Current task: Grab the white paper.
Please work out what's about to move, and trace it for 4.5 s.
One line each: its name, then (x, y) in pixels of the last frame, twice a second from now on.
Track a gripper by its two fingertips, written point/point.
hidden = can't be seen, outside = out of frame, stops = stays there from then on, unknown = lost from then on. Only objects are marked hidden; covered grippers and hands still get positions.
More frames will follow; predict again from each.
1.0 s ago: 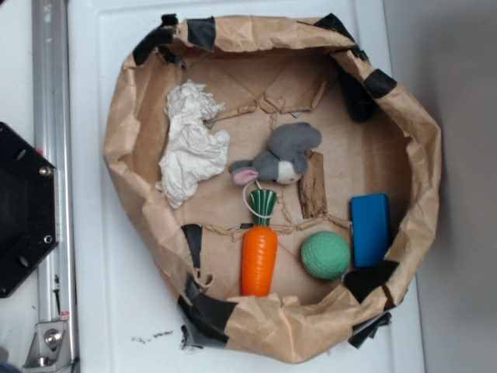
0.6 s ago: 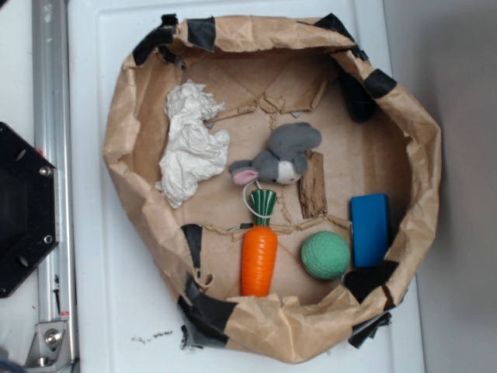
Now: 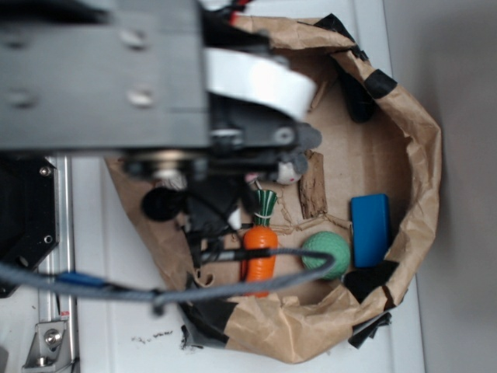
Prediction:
crumpled white paper: (192, 144) (191, 144) (189, 145) (204, 120) (230, 138) hidden (200, 162) (205, 156) (230, 123) (215, 112)
gray plush bunny: (280, 155) (280, 155) (280, 155) (280, 155) hidden (280, 155) (280, 155) (282, 153) (296, 145) (303, 137)
brown wood piece: (312, 185) (312, 185) (312, 185) (312, 185) (312, 185) (312, 185) (312, 185) (313, 184) (319, 181) (321, 180)
robot's right gripper: (201, 86)/(211, 182) (215, 68)/(209, 139) (188, 91)/(181, 148) (211, 108)/(211, 141) (256, 132)/(257, 157) (245, 116)/(244, 158) (225, 108)/(214, 181) (230, 123)/(215, 187) (249, 88)/(236, 149) (243, 88)/(238, 125)

